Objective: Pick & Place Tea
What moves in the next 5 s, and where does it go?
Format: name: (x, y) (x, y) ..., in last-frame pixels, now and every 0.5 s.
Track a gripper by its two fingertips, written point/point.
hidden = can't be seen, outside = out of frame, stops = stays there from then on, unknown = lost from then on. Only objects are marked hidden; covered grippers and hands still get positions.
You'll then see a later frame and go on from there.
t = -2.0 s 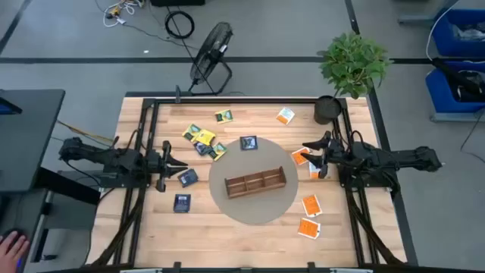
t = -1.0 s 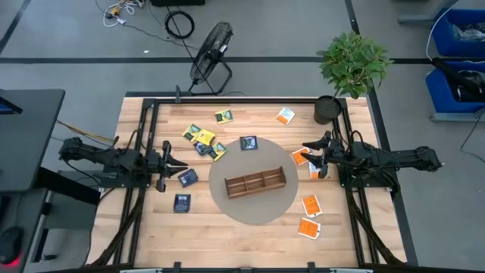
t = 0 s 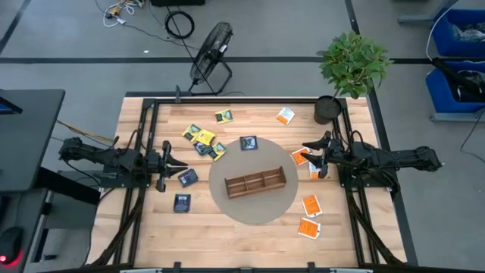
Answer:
robot's right gripper: (300, 154)/(302, 144) (300, 154)/(302, 144) (300, 154)/(302, 144) (301, 148)/(303, 141) (300, 153)/(301, 148) (300, 159)/(300, 159) (297, 174)/(297, 174) (295, 206)/(295, 205) (308, 231)/(308, 230) (316, 248)/(316, 243) (316, 245)/(317, 236)

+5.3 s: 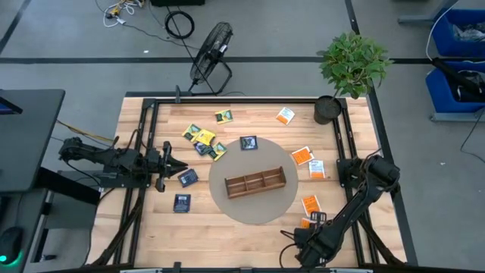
orange and white tea packet: (309, 228) (305, 228) (302, 228) hidden hidden hidden (256, 225) (253, 220) (246, 212) (242, 208) (240, 204)
robot's left gripper: (188, 165)/(188, 168) (188, 165)/(188, 168) (188, 165)/(188, 168) (188, 165)/(187, 167) (186, 164)/(185, 166) (185, 159)/(184, 161) (191, 171)/(191, 173) (195, 173)/(195, 176) (206, 177)/(203, 188) (226, 187)/(223, 200) (237, 196)/(232, 209)
robot's right gripper: (315, 243)/(315, 234) (315, 240)/(316, 235) (310, 233)/(310, 233) (299, 240)/(299, 240) (282, 240)/(282, 240) (272, 236)/(272, 236) (264, 232)/(264, 232) (263, 228)/(263, 228) (256, 217)/(256, 217) (252, 214)/(252, 214) (249, 211)/(249, 211)

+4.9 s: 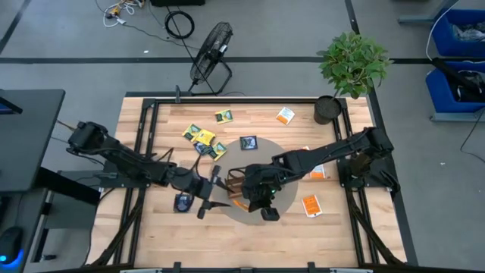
orange and white tea packet: (240, 205) (239, 203) (240, 203) (242, 201) (226, 196) (217, 192) (218, 190) (218, 190) (219, 190) (238, 177) (261, 163)
robot's left gripper: (235, 194)/(231, 206) (236, 200)/(234, 205) (235, 201)/(235, 202) (237, 198)/(237, 198) (213, 189)/(213, 189) (213, 191)/(213, 191) (214, 189)/(214, 189) (214, 189)/(214, 190) (215, 188)/(214, 193) (215, 179)/(216, 189) (206, 180)/(206, 189)
robot's right gripper: (250, 211)/(250, 211) (249, 209)/(249, 209) (256, 209)/(255, 207) (266, 210)/(266, 209) (265, 204)/(265, 202) (244, 197)/(244, 189) (232, 196)/(232, 186) (228, 193)/(228, 186) (229, 190)/(229, 190) (246, 182)/(246, 182) (269, 166)/(269, 166)

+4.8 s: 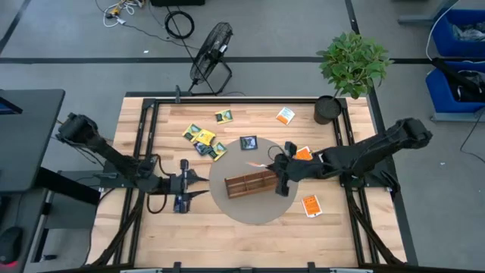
orange and white tea packet: (258, 165) (266, 163) (267, 168) (269, 171) (271, 172) (271, 173) (271, 173) (271, 172) (271, 172) hidden (271, 172)
robot's right gripper: (267, 168)/(267, 168) (277, 164)/(277, 164) (281, 170)/(281, 170) (280, 167)/(280, 167) (279, 171)/(279, 171) (274, 167)/(274, 167) (274, 167)/(274, 167) (273, 170)/(272, 165) (275, 167)/(274, 159) (287, 187)/(288, 178) (300, 212)/(302, 204)

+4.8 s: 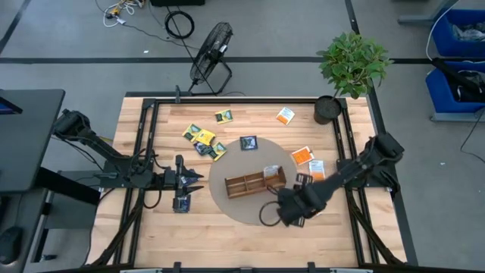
orange and white tea packet: (311, 206) (312, 206) (312, 207) (310, 207) (292, 206) (274, 199) (266, 194) (263, 193) (262, 192) (262, 191) (258, 189)
robot's left gripper: (204, 177)/(204, 187) (204, 177)/(204, 187) (204, 177)/(204, 187) (204, 177)/(204, 187) (208, 174)/(207, 184) (209, 172)/(208, 182) (225, 176)/(224, 186) (245, 180)/(243, 190) (254, 186)/(252, 195) (257, 191)/(257, 192) (250, 184)/(250, 185)
robot's right gripper: (293, 203)/(295, 195) (307, 220)/(309, 212) (311, 218)/(313, 211) (310, 215)/(310, 214) (292, 210)/(292, 210) (274, 200)/(274, 200) (268, 192)/(268, 192) (265, 193)/(265, 193) (265, 191)/(265, 191) (265, 191)/(265, 191) (271, 189)/(271, 183)

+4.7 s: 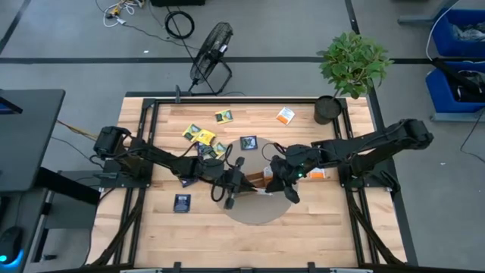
orange and white tea packet: (261, 191) (256, 187) (250, 183) (244, 179) (255, 179) (267, 179) (272, 178) (273, 174) stops
robot's left gripper: (257, 189)/(256, 189) (243, 179)/(243, 180) (242, 180)/(242, 180) (242, 179)/(242, 180) (242, 179)/(241, 185) (221, 171)/(220, 177) (214, 170)/(213, 176) stops
robot's right gripper: (266, 193)/(266, 192) (269, 185)/(269, 179) (254, 181)/(254, 175) (252, 181)/(252, 179) (258, 176)/(258, 176) (275, 178)/(275, 178) (277, 176)/(277, 176) (277, 171)/(277, 171) (277, 167)/(278, 163) (283, 170)/(283, 164) (302, 173)/(305, 168)

